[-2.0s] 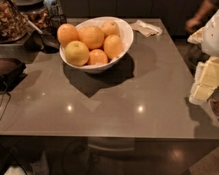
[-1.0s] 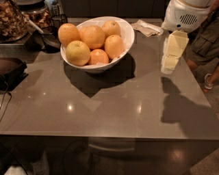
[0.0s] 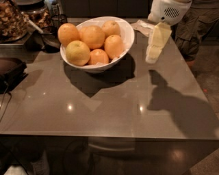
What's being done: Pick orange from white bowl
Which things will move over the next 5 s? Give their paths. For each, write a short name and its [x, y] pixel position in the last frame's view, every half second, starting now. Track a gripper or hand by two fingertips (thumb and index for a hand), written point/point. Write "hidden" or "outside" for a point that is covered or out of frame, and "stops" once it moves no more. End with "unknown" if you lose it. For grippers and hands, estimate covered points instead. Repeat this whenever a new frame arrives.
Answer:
robot gripper: [151, 62]/[150, 56] [141, 50]/[141, 45] [138, 47]/[138, 42] [125, 40]/[125, 36] [120, 38]/[120, 34] [117, 38]/[117, 34] [108, 38]/[108, 34] [105, 38]/[105, 33] [101, 37]/[102, 32] [99, 37]/[99, 30] [98, 38]/[99, 30]
human hand on the left: outside outside [133, 16]/[131, 17] [112, 14]/[109, 14] [109, 12]/[106, 12] [108, 9]/[105, 9] outside outside outside outside outside

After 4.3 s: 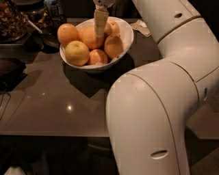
robot gripper: [99, 36]/[100, 30] [98, 38]/[99, 30] [97, 40]/[98, 30] [97, 41]/[98, 30] [96, 42]/[97, 30] [96, 42]/[97, 30] [95, 44]/[97, 31] [95, 47]/[96, 32] stops

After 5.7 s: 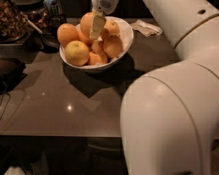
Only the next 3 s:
orange: [92, 26] [91, 26] [90, 25] [90, 26] [91, 28] [93, 29] [92, 32]
robot gripper: [93, 38]/[95, 23] [92, 39]/[94, 23] [91, 39]/[93, 22] [91, 40]/[93, 23] [91, 43]/[94, 26] [92, 45]/[95, 27] [89, 51]/[93, 31]

